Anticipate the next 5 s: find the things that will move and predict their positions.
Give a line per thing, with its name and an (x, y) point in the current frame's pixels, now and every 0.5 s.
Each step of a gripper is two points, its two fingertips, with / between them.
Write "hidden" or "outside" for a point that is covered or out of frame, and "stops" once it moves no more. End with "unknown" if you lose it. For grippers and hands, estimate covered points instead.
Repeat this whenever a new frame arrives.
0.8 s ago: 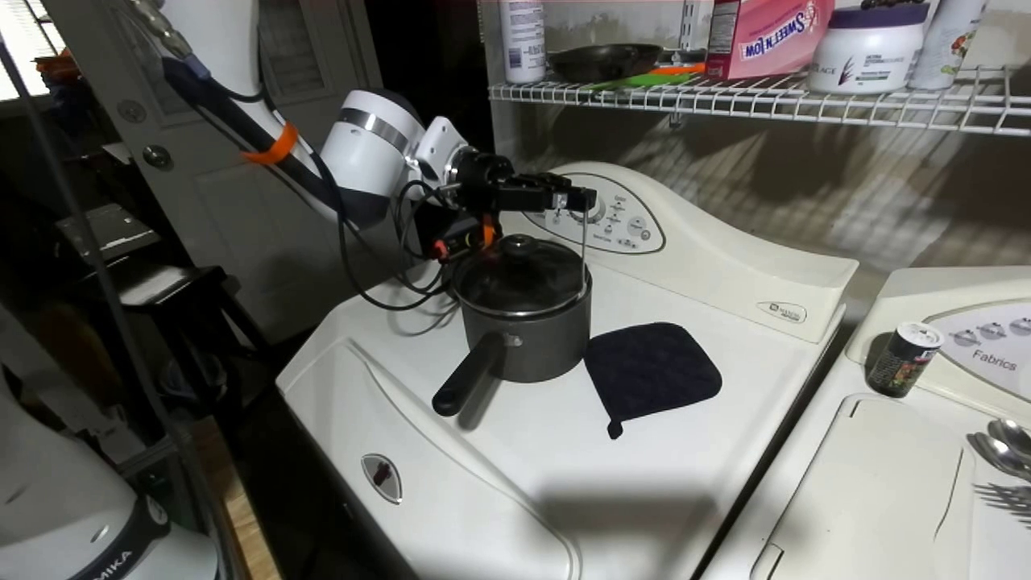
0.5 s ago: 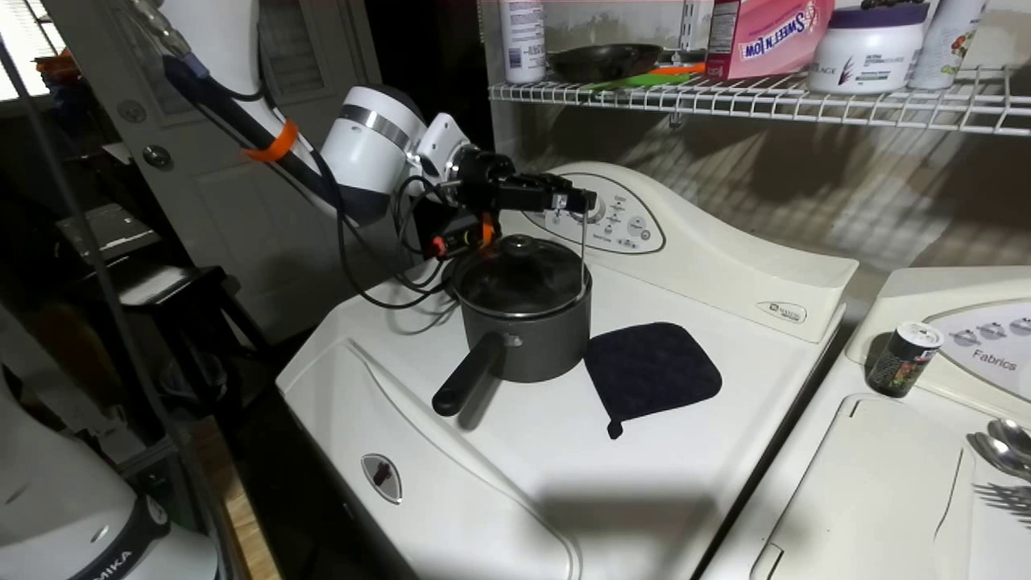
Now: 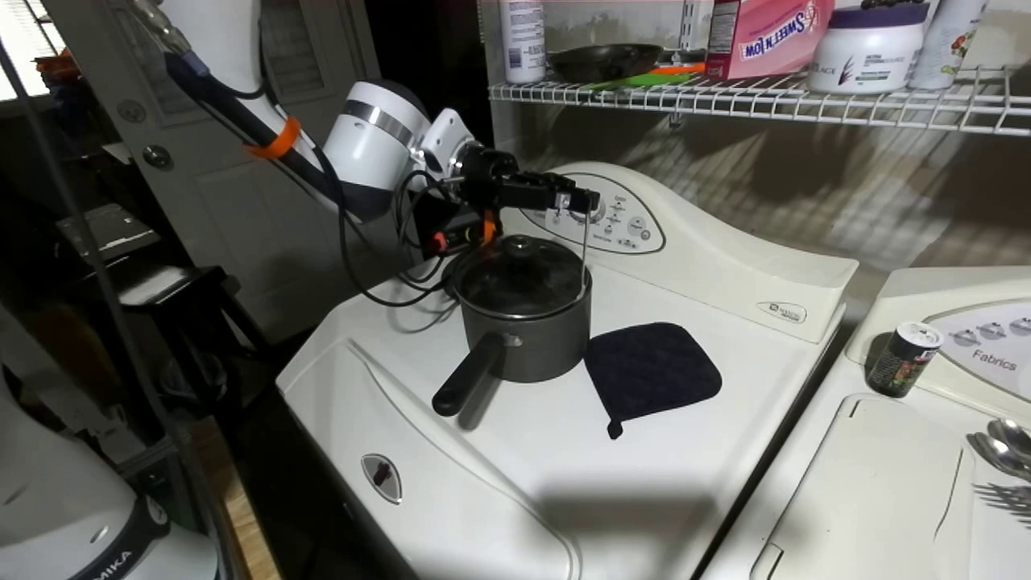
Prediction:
metal utensil: (583, 263) (585, 263) (586, 264) (586, 266) (585, 269) (586, 270) (583, 294) stops
gripper: (590, 202)/(596, 199) (594, 201)/(600, 199) (597, 203)/(603, 200) (597, 204)/(603, 202) (596, 211)/(602, 209) (598, 213)/(604, 211) (595, 218)/(608, 214) (580, 216)/(607, 209) (576, 206)/(604, 201) (572, 175)/(598, 177) (588, 156)/(598, 159)

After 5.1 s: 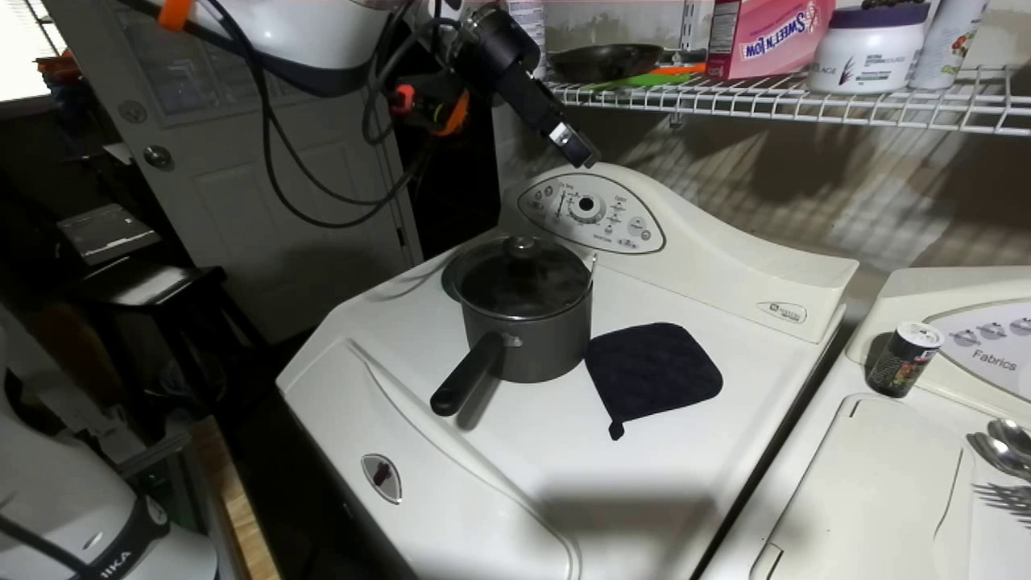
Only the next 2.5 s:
gripper: (587, 157)/(596, 159) (568, 160)/(569, 156) (550, 162)/(544, 156) (537, 154)/(529, 148) (526, 144)/(516, 135) (525, 144)/(516, 135)

